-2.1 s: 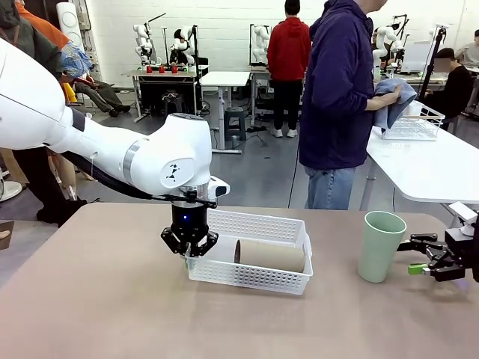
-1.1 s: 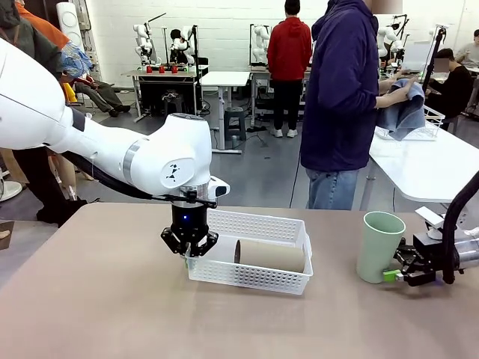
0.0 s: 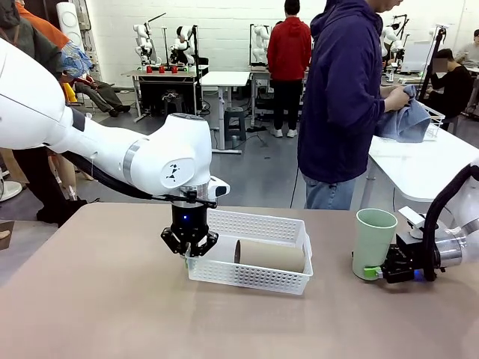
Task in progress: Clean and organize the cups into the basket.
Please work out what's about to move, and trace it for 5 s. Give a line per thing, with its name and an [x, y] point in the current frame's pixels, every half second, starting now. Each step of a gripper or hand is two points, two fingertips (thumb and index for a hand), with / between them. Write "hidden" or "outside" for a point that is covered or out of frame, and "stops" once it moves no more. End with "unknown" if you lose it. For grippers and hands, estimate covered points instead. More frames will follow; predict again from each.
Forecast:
green cup: [373, 245] [375, 242] [394, 170] [392, 150] [377, 151] [324, 168] [280, 193] [272, 208] [268, 218] [263, 226] [259, 233]
blue cloth: [403, 117] [397, 117] [389, 112] [384, 114] [387, 111] hidden [397, 131] [403, 126] [408, 118] [411, 108] [415, 99]
hand on the left: [403, 88]/[409, 96] [386, 91]/[397, 98] [384, 89]/[395, 95] [387, 95]/[395, 100] [385, 93]/[393, 98] outside outside outside outside outside [405, 78]/[415, 81]
hand on the right: [392, 88]/[401, 86] [379, 89]/[384, 87] outside outside outside outside outside outside outside outside outside
robot's right gripper: [352, 256]/[363, 274] [354, 251]/[365, 269] [370, 186]/[379, 203] [369, 170]/[377, 186] [368, 172]/[376, 187] [315, 183]/[320, 199] [294, 215]/[300, 229] [281, 224]/[289, 238] [279, 236]/[287, 249] [276, 244]/[284, 255] [275, 243]/[284, 253]

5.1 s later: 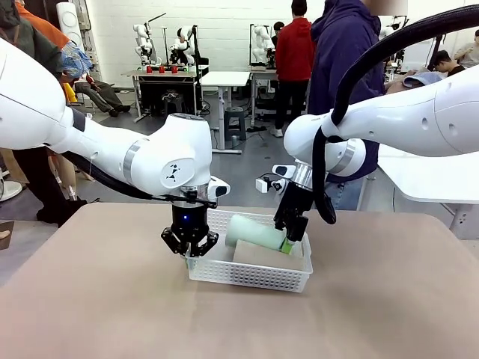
brown cup: hidden hidden hidden hidden [407, 103] [427, 127] [396, 221] [373, 253] stops
blue cloth: [415, 97] [406, 107] [400, 112] hidden [407, 117] [395, 126] [400, 126] [401, 126] [389, 126] [377, 126] [369, 125]
hand on the left: [405, 78]/[415, 81] outside outside outside [418, 85]/[437, 89] [430, 107]/[453, 114] [400, 184]/[394, 202] [386, 217]/[364, 234] [387, 173]/[375, 186] [387, 128]/[387, 137] [389, 99]/[395, 105]
hand on the right: outside outside outside outside outside [395, 103]/[409, 100] [403, 111]/[415, 105] [406, 112]/[417, 105] [397, 106]/[407, 102] [388, 101]/[397, 99] [383, 96]/[391, 96]
robot's right gripper: [275, 242]/[283, 253] [275, 239]/[284, 251] [299, 203]/[309, 217] [345, 183]/[358, 202] [431, 167]/[449, 192] [465, 204]/outside [467, 205]/outside [474, 212]/outside [474, 212]/outside [474, 212]/outside [452, 230]/[474, 254]

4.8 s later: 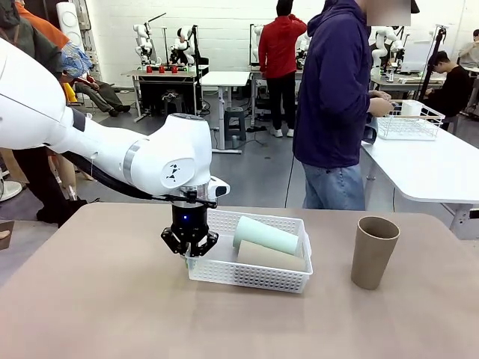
brown cup: [373, 253] [373, 253] [373, 253] [373, 253] [373, 253] [373, 253] [372, 252] [370, 251] [369, 251] [374, 233] [375, 159]
blue cloth: [370, 126] [370, 124] [380, 120] [392, 125] [418, 129] [439, 112] [433, 136] [433, 159] stops
hand on the left: [388, 102]/[394, 108] [390, 99]/[395, 105] [406, 89]/[412, 93] [431, 84]/[438, 87] [463, 89]/[469, 95] [471, 78]/[475, 85] [478, 114]/[478, 123] [451, 147]/[453, 158] [433, 157]/[433, 168] [432, 159]/[435, 168] [430, 131]/[438, 136]
hand on the right: [383, 97]/[391, 97] [384, 96]/[391, 96] [384, 91]/[391, 89] outside [421, 91]/[430, 87] [425, 74]/[433, 70] [447, 99]/[454, 98] outside outside [408, 142]/[415, 143] outside
robot's right gripper: [469, 216]/outside [428, 247]/[448, 270] [417, 253]/[435, 275] [413, 251]/[431, 273] [390, 250]/[403, 273] [377, 259]/[390, 281] [364, 254]/[376, 277] [353, 253]/[366, 276] [347, 255]/[359, 275] [356, 240]/[366, 255] [359, 172]/[366, 183]

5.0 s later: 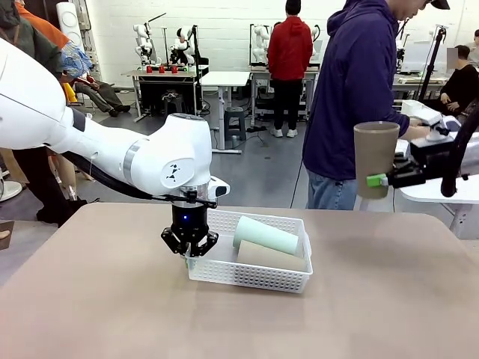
brown cup: [375, 159] [373, 155] [363, 153] [321, 162] [290, 187] [283, 207] [277, 222] [274, 230] stops
hand on the left: [430, 131]/[438, 136] outside outside [362, 187]/[369, 192] [351, 187]/[359, 192] [344, 187]/[352, 193] [345, 188]/[352, 193] [348, 194]/[356, 199] [354, 204]/[362, 208] [359, 207]/[366, 211] [363, 205]/[371, 209]
robot's right gripper: [359, 172]/[366, 183] [357, 165]/[362, 176] [356, 165]/[362, 176] [313, 170]/[323, 183] [287, 203]/[296, 215] [286, 221]/[296, 234] [280, 234]/[289, 248] [278, 238]/[287, 251] [278, 235]/[287, 249] [278, 230]/[288, 247] [282, 196]/[291, 214]

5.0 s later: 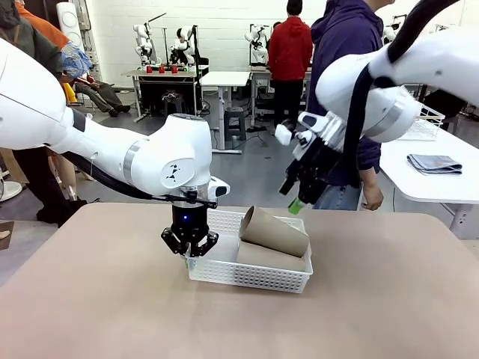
robot's right gripper: [282, 196]/[291, 214] [320, 177]/[334, 198] [397, 173]/[408, 195] [441, 186]/[450, 210] [443, 187]/[453, 210] [445, 188]/[455, 212] [445, 188]/[455, 212] [445, 188]/[455, 212] [456, 204]/[466, 210] outside outside

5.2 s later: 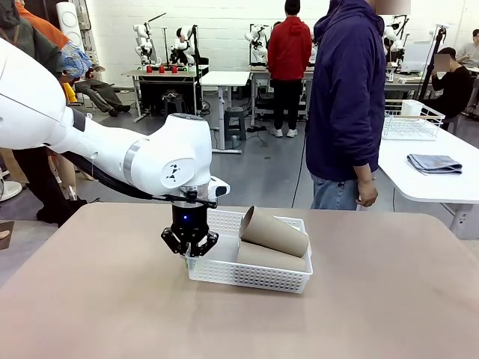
green cup: [269, 236] [269, 236] [269, 236] [269, 236] [253, 238] [209, 240] [164, 239] [131, 235] [124, 235] stops
brown cup: [271, 260] [271, 260] [271, 260] [271, 260] [251, 262] [199, 267] [149, 268] [115, 264] [107, 263] stops
brown cup: [274, 233] [274, 233] [274, 233] [274, 233] [256, 234] [207, 239] [160, 239] [126, 233] [118, 233] stops
white plastic basket: [250, 252] [250, 252] [250, 252] [250, 252] [231, 253] [182, 256] [134, 256] [99, 252] [90, 252] stops
robot's left gripper: [192, 267]/[191, 266] [192, 267]/[191, 266] [192, 267]/[191, 266] [192, 267]/[191, 266] [186, 268]/[184, 268] [113, 272]/[111, 271] [65, 275]/[63, 275] [31, 276]/[29, 276] [22, 276]/[20, 276] [22, 275]/[20, 275] [30, 272]/[16, 270]

